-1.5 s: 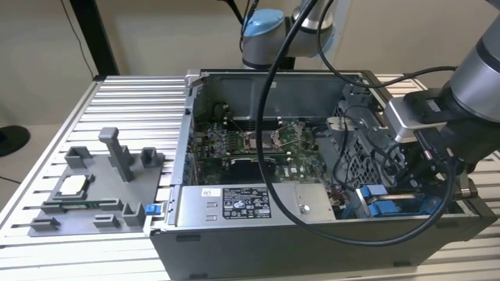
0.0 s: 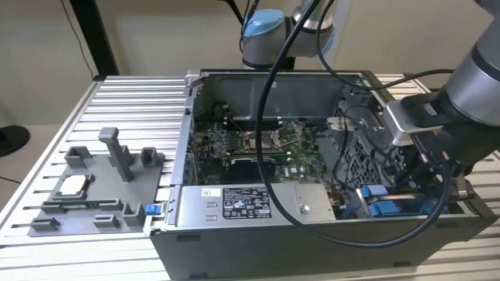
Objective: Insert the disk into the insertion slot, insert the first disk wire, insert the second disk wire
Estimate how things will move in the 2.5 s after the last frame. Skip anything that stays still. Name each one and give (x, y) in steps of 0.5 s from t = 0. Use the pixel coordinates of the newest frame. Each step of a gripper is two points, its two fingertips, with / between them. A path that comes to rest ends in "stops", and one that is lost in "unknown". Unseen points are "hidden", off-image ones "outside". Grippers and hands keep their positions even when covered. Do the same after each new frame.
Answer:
gripper: (402, 183)/(402, 183) (400, 186)/(400, 186) (391, 158)/(416, 209) (397, 150)/(423, 202) (403, 140)/(432, 192) (411, 128)/(442, 182)

